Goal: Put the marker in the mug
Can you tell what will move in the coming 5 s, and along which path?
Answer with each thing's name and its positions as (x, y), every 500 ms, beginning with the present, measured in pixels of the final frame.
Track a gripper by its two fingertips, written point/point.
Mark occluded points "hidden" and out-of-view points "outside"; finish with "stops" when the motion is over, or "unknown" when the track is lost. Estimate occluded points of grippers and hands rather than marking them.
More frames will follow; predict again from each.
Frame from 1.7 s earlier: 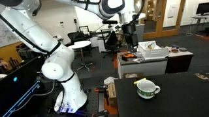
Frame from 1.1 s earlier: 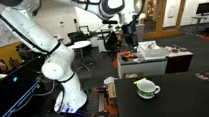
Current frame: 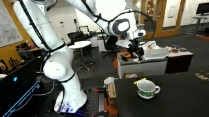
gripper: (141, 60)/(133, 57) (140, 65)/(132, 62) (144, 68)/(135, 64) (154, 67)/(144, 63) (156, 66)/(145, 63) (154, 69)/(144, 66) (150, 75)/(140, 72) (147, 80)/(138, 75) (146, 80)/(137, 76) (145, 80)/(139, 76) (147, 80)/(139, 76)

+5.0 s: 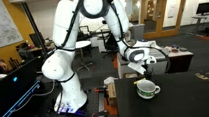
yellow marker: (140, 81) (140, 81) (140, 81) (140, 81) (140, 81) (141, 79) (142, 75) (149, 72) (151, 73) (143, 78) (136, 74)
gripper: (147, 80)/(139, 76) (146, 80)/(139, 76) (146, 82)/(139, 77) (144, 83)/(139, 80) (142, 81)/(140, 80) (143, 79)/(142, 78) (144, 75)/(143, 75) (150, 69)/(148, 69) (157, 73)/(155, 73) (145, 79)/(144, 79) (137, 76)/(136, 76)

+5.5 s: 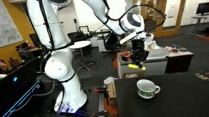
yellow marker: (137, 67) (145, 67) (146, 70) (143, 74) (144, 78) (146, 83) (147, 87) (147, 90) stops
gripper: (140, 69)/(138, 69) (149, 68)/(146, 68) (149, 74)/(145, 74) (145, 76)/(142, 75) (144, 80)/(142, 79) (147, 82)/(144, 81) (150, 84)/(141, 81) (153, 81)/(142, 78) (160, 70)/(148, 69) (164, 61)/(152, 61) (164, 63)/(154, 61)

